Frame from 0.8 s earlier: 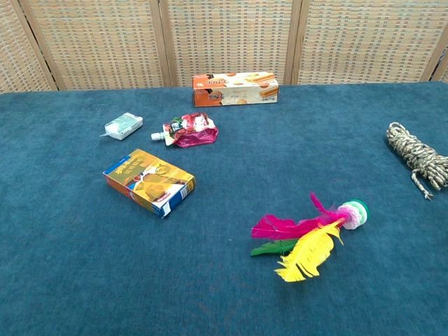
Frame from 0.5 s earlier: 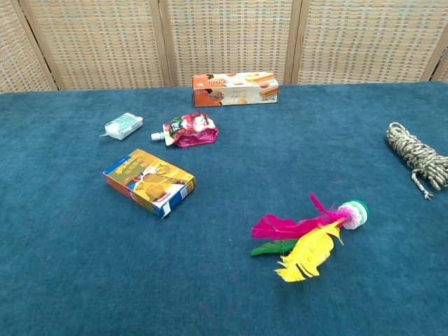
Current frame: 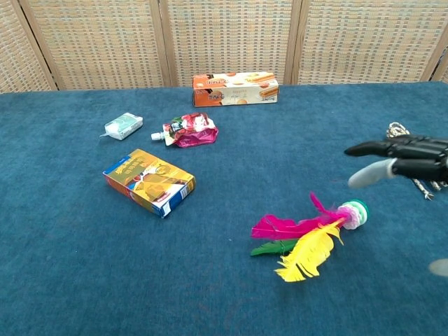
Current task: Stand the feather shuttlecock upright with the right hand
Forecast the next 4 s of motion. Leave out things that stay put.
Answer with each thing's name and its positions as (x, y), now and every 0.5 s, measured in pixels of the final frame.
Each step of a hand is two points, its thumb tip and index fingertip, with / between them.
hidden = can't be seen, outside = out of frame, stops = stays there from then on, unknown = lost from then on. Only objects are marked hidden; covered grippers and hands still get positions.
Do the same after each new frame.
colorful feather shuttlecock: (311, 235) (311, 235) (310, 235) (309, 233) (303, 228) (307, 204) (332, 163) (357, 161) (363, 161)
right robot hand: (431, 267)/(351, 183) (365, 281)/(303, 232) (332, 269)/(290, 238) (316, 254)/(294, 237) (306, 234)/(294, 225) (312, 195)/(305, 190) (348, 148)/(344, 140) (387, 171)/(366, 121) (428, 166)/(407, 91)

